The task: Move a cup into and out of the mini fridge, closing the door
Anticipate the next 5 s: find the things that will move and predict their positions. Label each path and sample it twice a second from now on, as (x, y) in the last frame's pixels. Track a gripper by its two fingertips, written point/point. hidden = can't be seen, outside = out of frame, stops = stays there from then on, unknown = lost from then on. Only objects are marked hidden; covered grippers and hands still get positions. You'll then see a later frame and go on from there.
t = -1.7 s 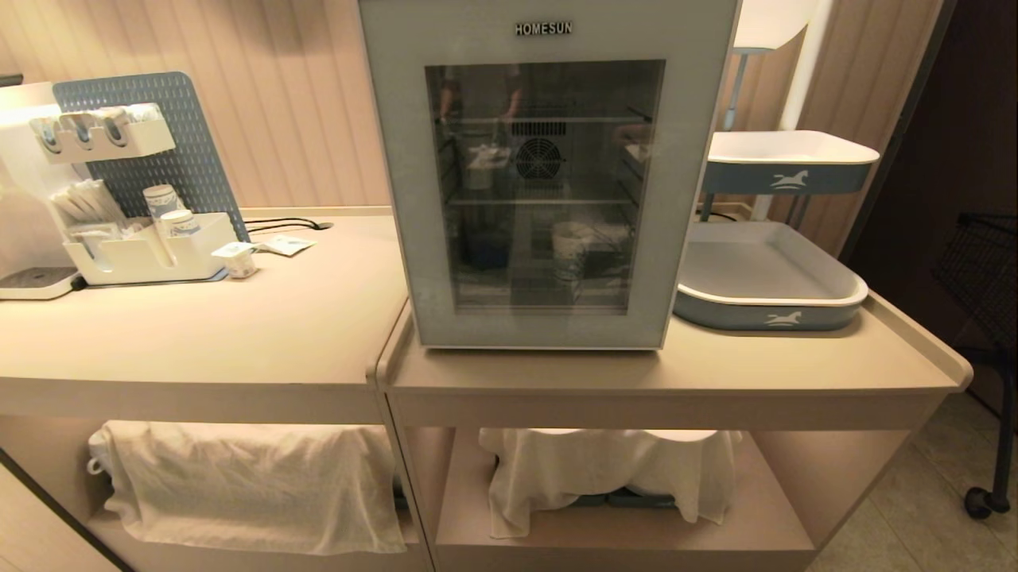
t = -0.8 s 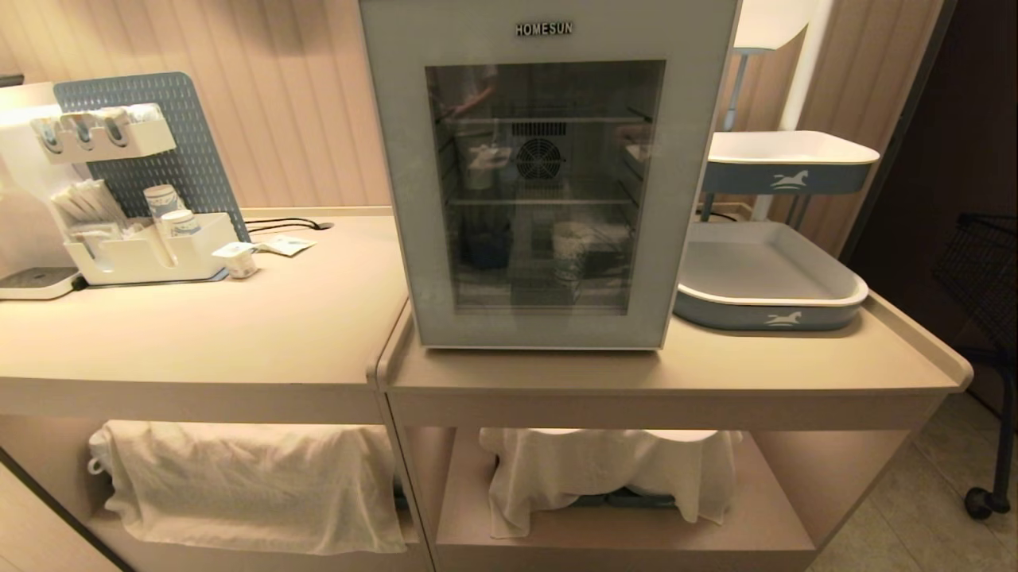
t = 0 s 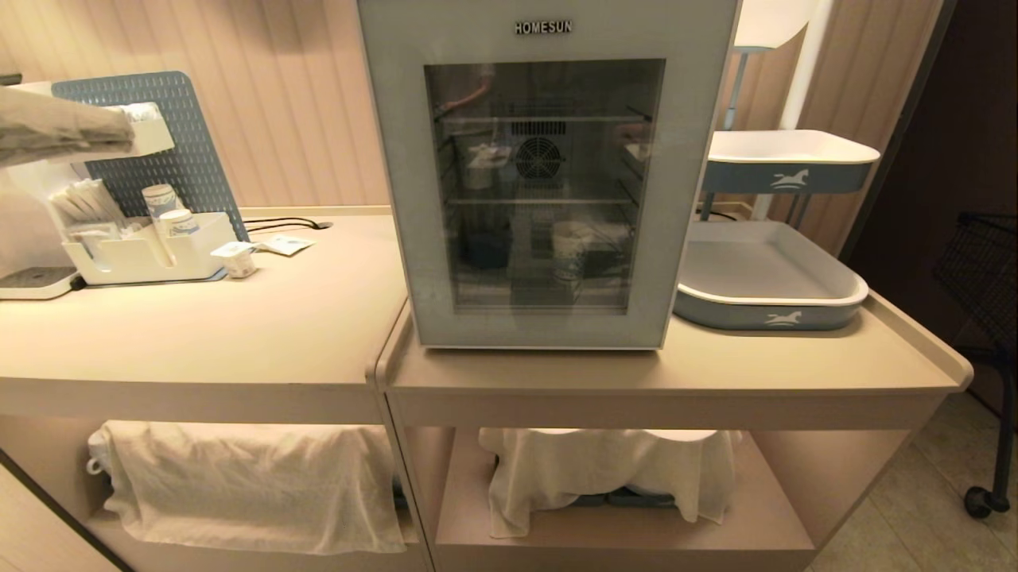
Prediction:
robot's left gripper: (121, 120)/(123, 116) (212, 158)/(214, 155) (284, 151)/(285, 149) (332, 167)/(333, 166) (344, 181)/(345, 180) (335, 195)/(350, 178) (327, 203)/(356, 180) (344, 201)/(360, 183) (324, 210)/(343, 199) (267, 202)/(294, 197) (284, 198)/(314, 196)

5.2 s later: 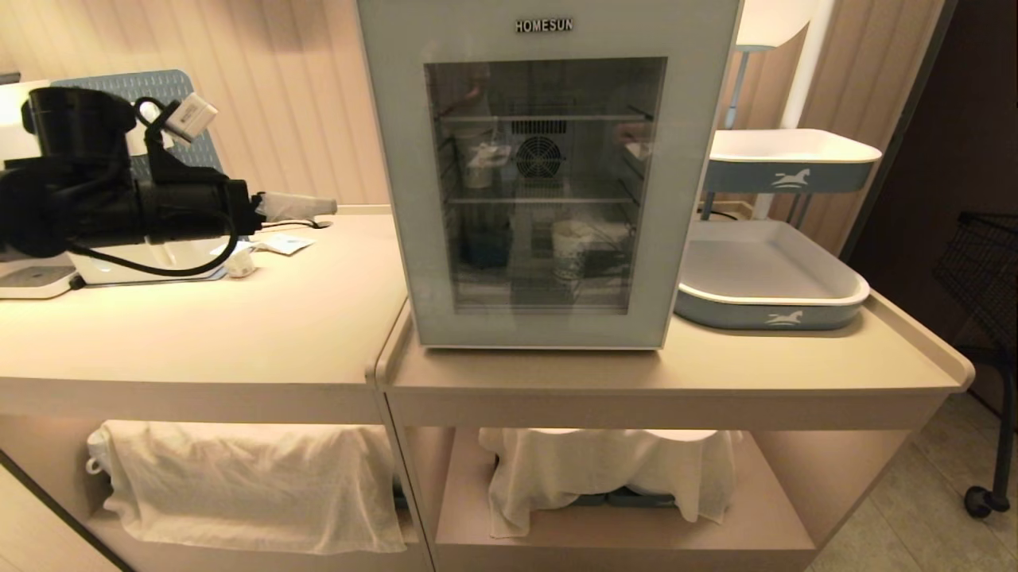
robot's left gripper: (304, 200)/(333, 200) (348, 190)/(376, 193) (350, 167)/(379, 171) (355, 157)/(385, 161) (358, 156)/(388, 161) (352, 163)/(384, 168) (342, 163)/(380, 170) (359, 164)/(397, 171) (378, 174)/(415, 182) (385, 177)/(423, 185) (391, 174)/(431, 183)

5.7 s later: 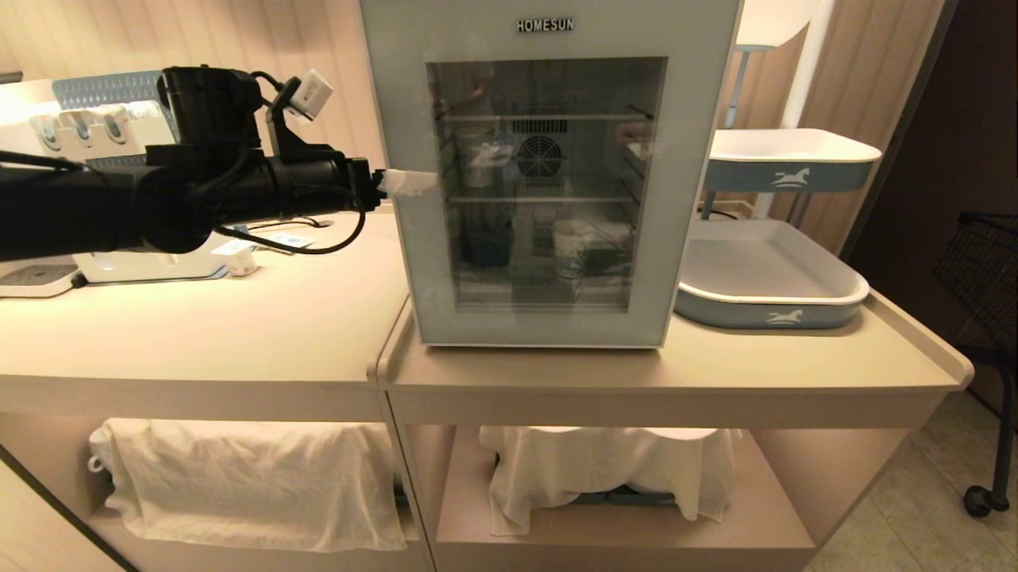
robot's left gripper: (399, 170)/(442, 172) (395, 171)/(439, 169) (387, 172)/(431, 170) (369, 191)/(414, 190) (341, 220)/(384, 227) (272, 200)/(314, 210) (259, 181)/(263, 183) (289, 137)/(292, 137) (351, 141)/(354, 141) (385, 151)/(388, 150) (378, 143)/(381, 143)

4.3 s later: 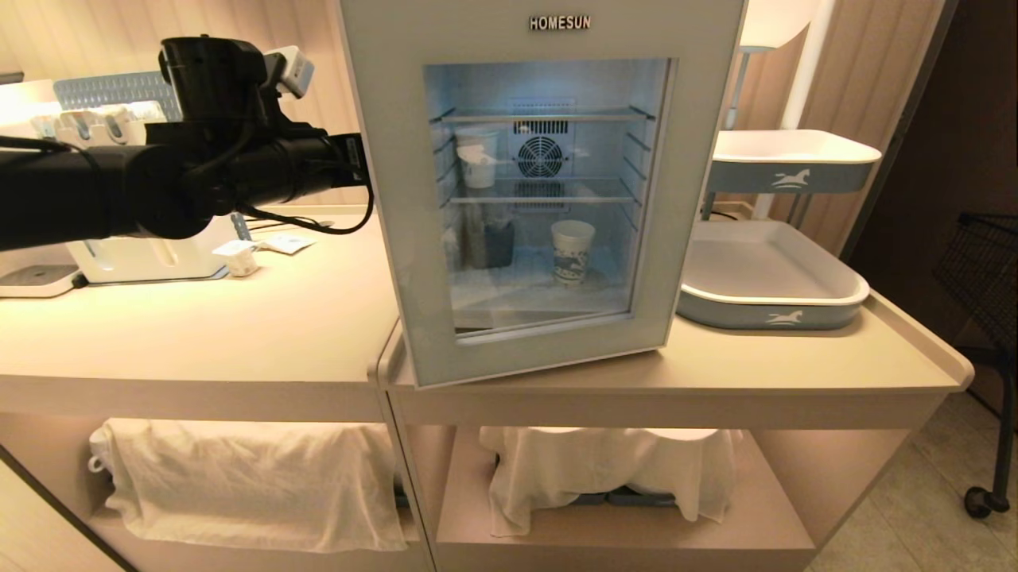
mini fridge glass door: (541, 176) (541, 175) (537, 176) (536, 176) (536, 176) (536, 176) (543, 187) (551, 198) (611, 218) (783, 255) (823, 256)
robot's left gripper: (382, 150)/(384, 150) (379, 142)/(382, 142) (369, 149)/(372, 149) (352, 148)/(355, 149) (354, 150)/(357, 151) (373, 150)/(376, 151) (388, 154)/(391, 155) (403, 161)/(406, 160) (494, 138)/(498, 137) (669, 127)/(676, 125) (551, 157)/(556, 155)

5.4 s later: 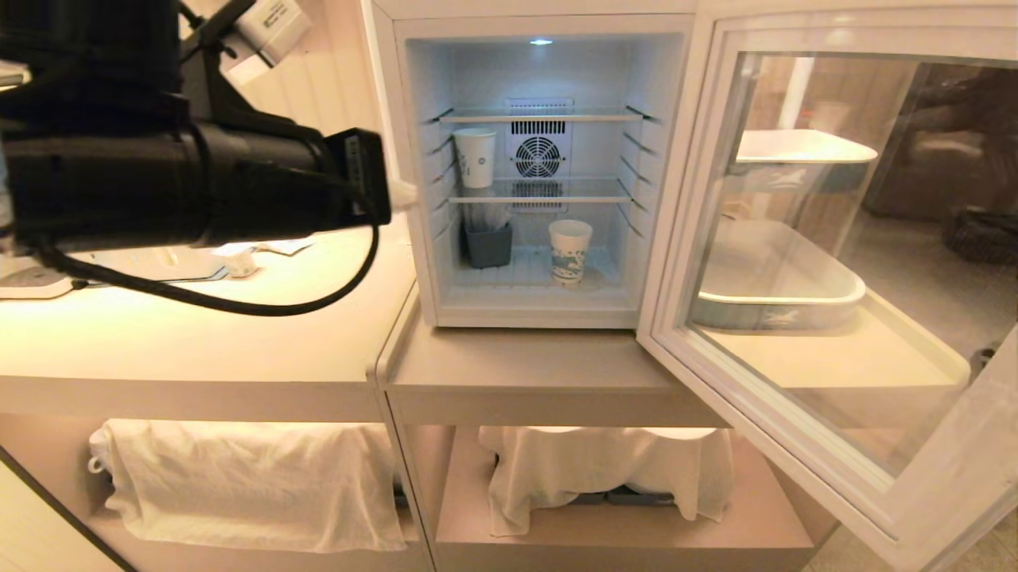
robot's left gripper: (410, 187)/(414, 186) (188, 322)/(192, 323) outside outside outside stops

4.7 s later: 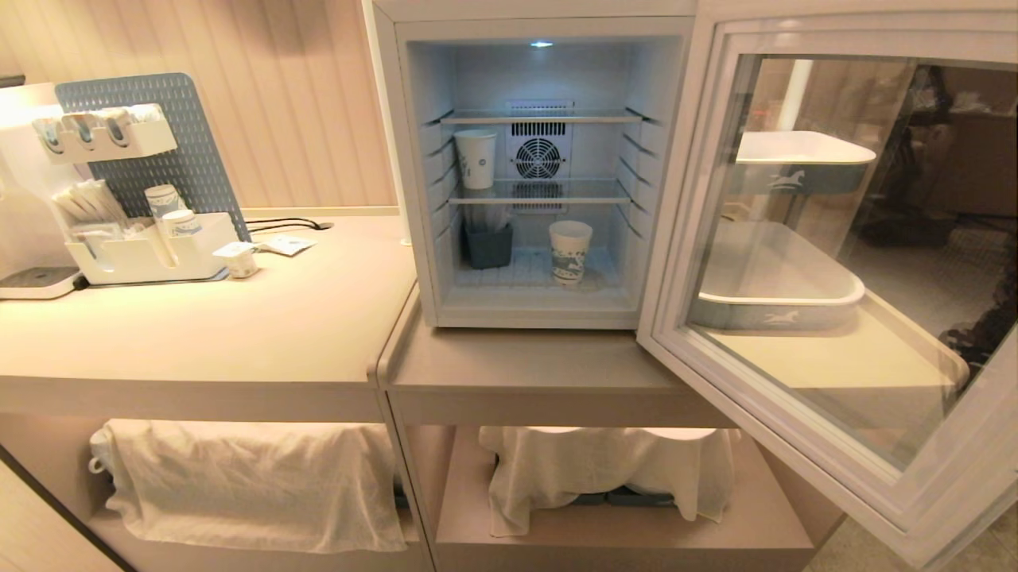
mini fridge glass door: (859, 259) (859, 259) (864, 257) (898, 253) (924, 254) (946, 257) (968, 261) stops
robot's right gripper: outside outside outside outside outside outside outside outside outside (893, 257)/(896, 258) (791, 252)/(793, 252)

